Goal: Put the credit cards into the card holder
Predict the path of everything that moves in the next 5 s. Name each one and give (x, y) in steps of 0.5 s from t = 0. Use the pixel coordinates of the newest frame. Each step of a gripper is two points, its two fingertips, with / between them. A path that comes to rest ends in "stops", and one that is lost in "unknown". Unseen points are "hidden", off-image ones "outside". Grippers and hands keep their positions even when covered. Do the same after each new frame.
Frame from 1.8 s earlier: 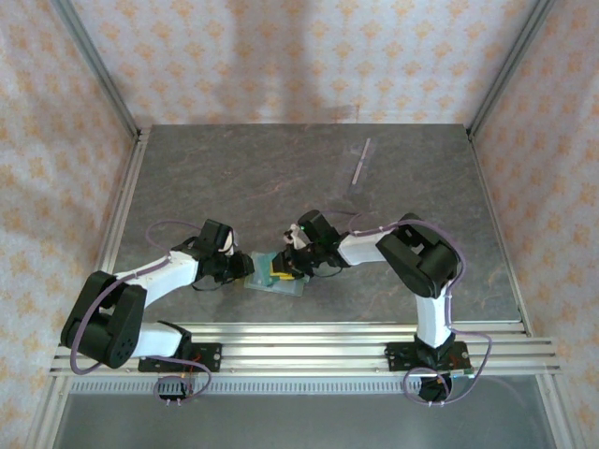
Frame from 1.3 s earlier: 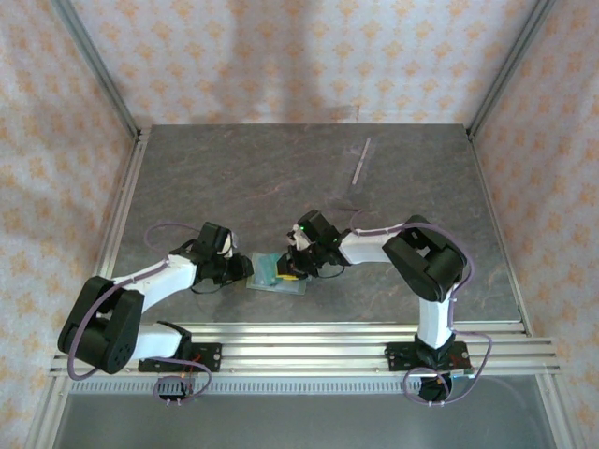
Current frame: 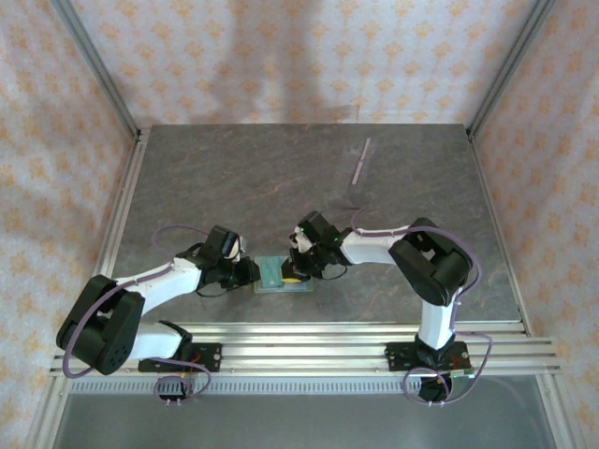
green card holder: (284, 274) (283, 276) (283, 276) (283, 276) (283, 276) (271, 275) (273, 270) stops
teal credit card: (271, 271) (270, 273) (270, 273) (270, 273) (270, 273) (258, 273) (262, 268) hidden hidden hidden hidden
robot's left gripper: (255, 278)/(259, 276) (255, 279)/(259, 277) (252, 280)/(259, 277) (244, 282)/(258, 277) (246, 282)/(260, 276) (246, 282)/(258, 276) (255, 271)/(265, 266) (261, 266)/(271, 262) (268, 273)/(277, 269) (268, 273)/(279, 267) (251, 259)/(258, 257)
robot's right gripper: (282, 278)/(283, 279) (280, 282)/(280, 282) (276, 282)/(280, 283) (296, 266)/(309, 267) (306, 275)/(318, 274) (296, 275)/(301, 274) (294, 275)/(298, 275) (292, 275)/(298, 275) (288, 274)/(299, 274) (294, 271)/(296, 271) (298, 265)/(299, 265)

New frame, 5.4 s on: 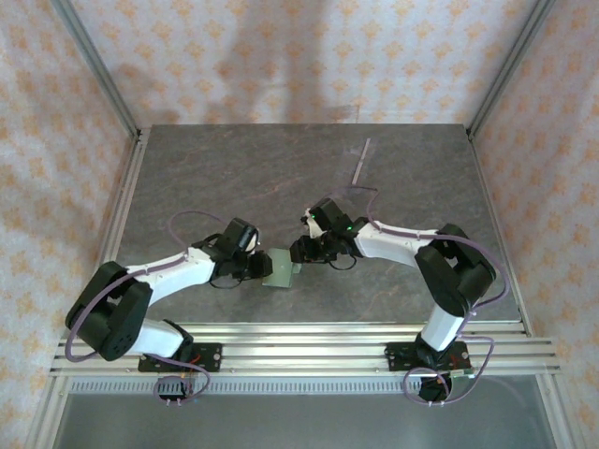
robot's left gripper: (265, 270)/(271, 269) (269, 269)/(276, 266) (281, 260)/(290, 257) (291, 261)/(299, 259) (293, 262)/(299, 261) (297, 261)/(298, 261) (298, 260)/(298, 260) (298, 259)/(298, 259) (296, 258)/(296, 258) (281, 263)/(281, 263) (285, 260)/(285, 260)
robot's right gripper: (293, 258)/(303, 258) (304, 262)/(316, 263) (311, 255)/(325, 259) (313, 255)/(328, 260) (313, 259)/(326, 263) (311, 262)/(322, 266) (292, 277)/(301, 281) (292, 276)/(297, 280) stops

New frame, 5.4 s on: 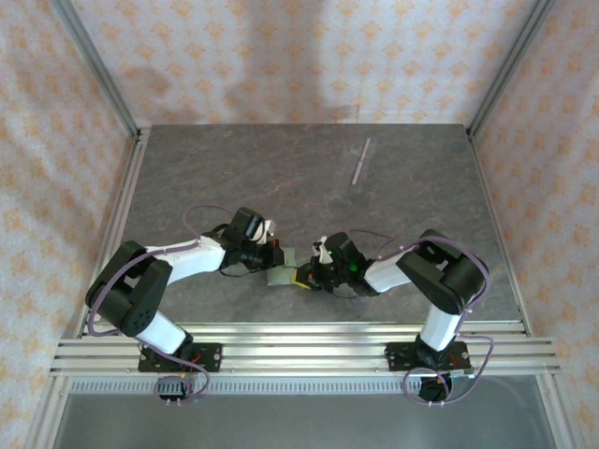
robot's right gripper: (294, 280)/(294, 280) (294, 280)/(294, 280) (294, 280)/(294, 280) (294, 280)/(294, 280) (294, 280)/(294, 280) (294, 280)/(294, 280) (294, 280)/(294, 280) (294, 280)/(294, 280) (297, 275)/(300, 276) (289, 260)/(289, 260) (289, 262)/(289, 262)

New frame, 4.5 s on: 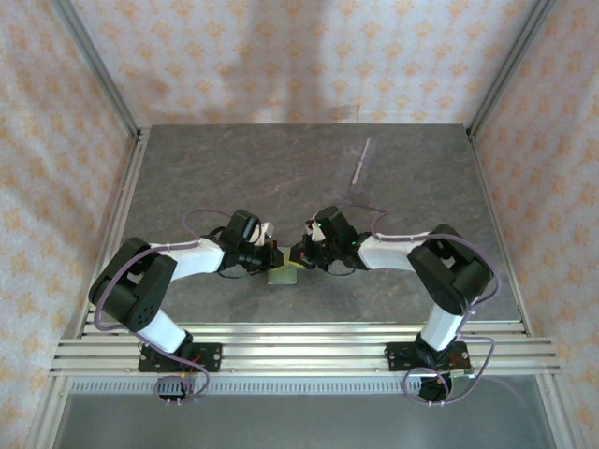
robot's left gripper: (285, 264)/(285, 264) (285, 264)/(285, 264) (285, 264)/(285, 264) (285, 264)/(285, 264) (285, 263)/(285, 262) (279, 259)/(280, 258) (274, 262)/(274, 261) (274, 262)/(274, 262) (274, 262)/(274, 262) (274, 261)/(275, 261) (256, 235)/(256, 234)

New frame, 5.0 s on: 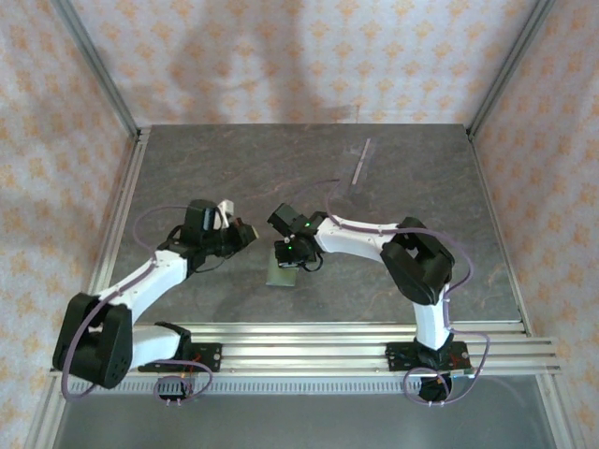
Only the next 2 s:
robot's left gripper: (257, 235)/(257, 235) (192, 218)/(223, 205) (174, 222)/(209, 220) (189, 214)/(222, 217) (180, 208)/(213, 207)
robot's right gripper: (285, 263)/(289, 263) (297, 189)/(329, 190) (417, 205)/(450, 220) (404, 214)/(436, 221) (403, 202)/(434, 209)

